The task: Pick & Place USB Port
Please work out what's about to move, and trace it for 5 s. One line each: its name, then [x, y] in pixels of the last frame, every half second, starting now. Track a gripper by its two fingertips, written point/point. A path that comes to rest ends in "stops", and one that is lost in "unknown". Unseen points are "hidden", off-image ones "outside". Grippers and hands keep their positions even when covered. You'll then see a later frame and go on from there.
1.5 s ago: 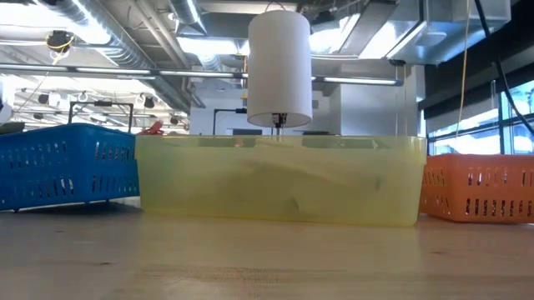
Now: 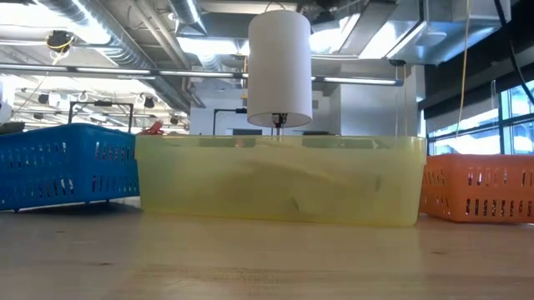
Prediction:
pink coiled cable: hidden hidden [127, 59] [123, 98] hidden [150, 113] hidden hidden hidden [143, 142] [143, 142]
blue plastic basket: [67, 167] [67, 167] [67, 167] [67, 167] [75, 153] [80, 161] [78, 164] [75, 165] stops
robot's left gripper: outside [154, 1]/outside [160, 47]/[160, 45] [140, 111]/[141, 109] [128, 166]/[129, 164] [155, 137]/[156, 136] [149, 141]/[150, 140] [143, 163]/[151, 153] [143, 122]/[156, 97] [80, 53]/[71, 7] outside
robot's right gripper: [318, 5]/[323, 8] [364, 36]/[369, 35] stops

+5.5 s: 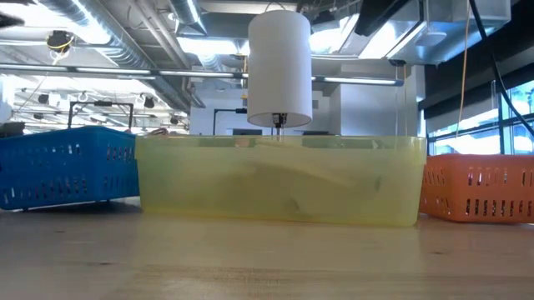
white coiled cable: hidden hidden [12, 5] [132, 32] [219, 96] [253, 141] [252, 146] stops
robot's left gripper: outside outside outside [197, 43]/[195, 41] [240, 126]/[239, 125] [255, 160]/[254, 160] [254, 164]/[251, 165] [247, 117]/[243, 113] [173, 96]/[178, 92] [148, 86]/[154, 77] [152, 81]/[156, 72]
robot's right gripper: [357, 35]/[364, 36] [355, 34]/[362, 36] [355, 34]/[362, 36] [356, 35]/[362, 36] [356, 35]/[363, 37] [357, 35]/[363, 37] [357, 35]/[363, 37] [360, 36]/[365, 38] [446, 66]/[454, 67] outside outside

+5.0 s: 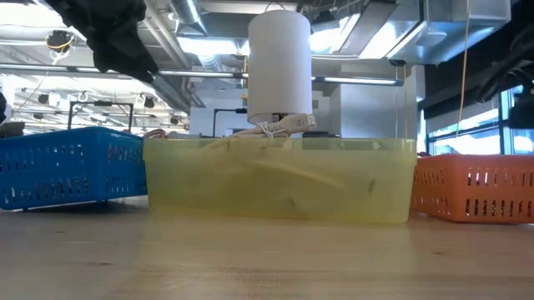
black coiled cable: hidden hidden [504, 97] [463, 109] [443, 138] [441, 146] [441, 150] [441, 154] [442, 160] stops
robot's left gripper: [152, 81]/[156, 72] [152, 82]/[156, 72] [152, 82]/[156, 72] [155, 79]/[160, 68] [155, 79]/[159, 68] [155, 79]/[159, 68] [155, 79]/[159, 68] [155, 79]/[159, 68] [155, 79]/[159, 67] [154, 81]/[158, 70] [170, 103]/[173, 98]
robot's right gripper: outside outside outside [454, 117]/[457, 117] [435, 149]/[438, 149] [442, 160]/[444, 160] [437, 161]/[439, 161] [441, 171]/[446, 171] [425, 156]/[440, 155] [408, 56]/[420, 58] outside

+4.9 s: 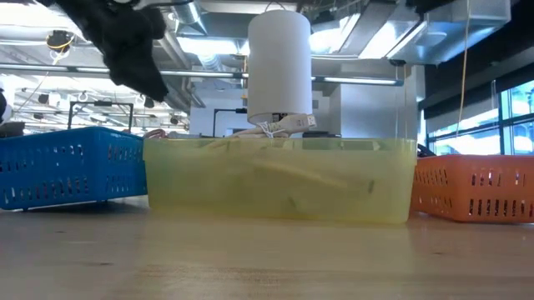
robot's left gripper: [162, 101]/[166, 94] [204, 112]/[207, 109] [238, 140]/[229, 144] [257, 165]/[242, 173] [256, 173]/[242, 178] [260, 189]/[245, 194] [257, 191]/[256, 191] [267, 163]/[267, 163] [276, 127]/[276, 127] [267, 70]/[267, 70] [274, 118]/[268, 119]
robot's right gripper: [406, 8]/[415, 14] outside outside outside outside outside outside outside outside outside outside

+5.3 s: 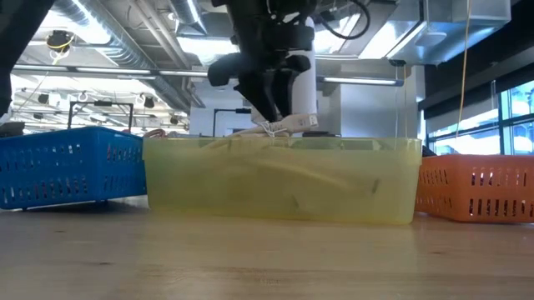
robot's left gripper: [287, 118]/[274, 122] [300, 115]/[286, 119] [304, 120]/[293, 123] [304, 139]/[295, 143] [296, 148]/[293, 149] [279, 153]/[271, 156] [287, 155]/[273, 160] [282, 190]/[267, 194] [281, 188]/[281, 188] [276, 174]/[276, 174] [287, 167]/[284, 168]

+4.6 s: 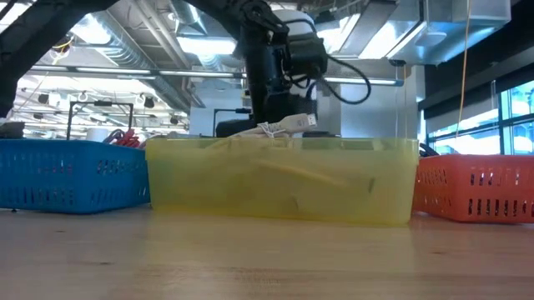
robot's left gripper: [278, 168]/[278, 168] [289, 166]/[284, 168] [296, 168]/[282, 173] [285, 184]/[271, 189] [287, 193]/[274, 197] [278, 194]/[278, 194] [273, 172]/[273, 172] [282, 169]/[282, 169] [302, 167]/[290, 172] [299, 187]/[286, 192] [286, 202]/[282, 203]

